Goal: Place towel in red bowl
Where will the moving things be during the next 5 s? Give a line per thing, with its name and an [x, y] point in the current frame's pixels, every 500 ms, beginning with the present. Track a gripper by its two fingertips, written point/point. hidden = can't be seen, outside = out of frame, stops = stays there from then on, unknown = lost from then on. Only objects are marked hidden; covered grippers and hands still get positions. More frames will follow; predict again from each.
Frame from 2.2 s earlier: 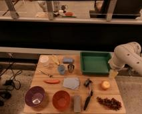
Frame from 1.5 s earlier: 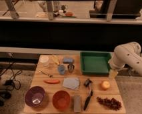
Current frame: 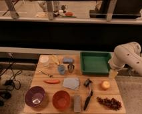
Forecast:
robot's right gripper: [111, 77]/[109, 62] [109, 78]/[106, 62] [101, 81]/[96, 65] [94, 84]/[86, 69] [92, 86]/[83, 71] [80, 88]/[70, 75] [76, 88]/[65, 75] [76, 89]/[65, 76] [74, 87]/[63, 76] [73, 86]/[63, 75] [74, 88]/[64, 77]

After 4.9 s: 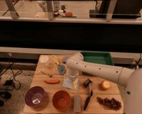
robot's right gripper: [74, 87]/[64, 77] [74, 88]/[64, 78] [75, 88]/[65, 78] [75, 88]/[65, 78] [75, 88]/[65, 79] [76, 89]/[66, 79] [76, 89]/[66, 80] [76, 89]/[66, 80] [77, 90]/[67, 81] [77, 90]/[67, 81] [74, 87]/[70, 83]

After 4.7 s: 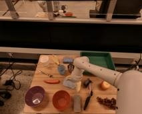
robot's right gripper: [76, 89]/[68, 82] [74, 87]/[70, 83] [74, 87]/[70, 83] [73, 86]/[72, 85] [73, 86]/[72, 85] [73, 86]/[72, 85] [73, 86]/[72, 85] [73, 86]/[72, 84] [73, 86]/[72, 84] [73, 85]/[71, 84] [70, 85]/[68, 84]

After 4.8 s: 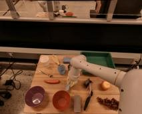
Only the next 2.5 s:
light blue-grey towel: [70, 84] [69, 85] [68, 85] [67, 87] [65, 93] [64, 99]
robot's right gripper: [70, 85]/[68, 84] [69, 84]/[68, 83] [69, 83]/[67, 82] [68, 87]/[66, 85] [66, 92]/[64, 90] [66, 99]/[63, 98]

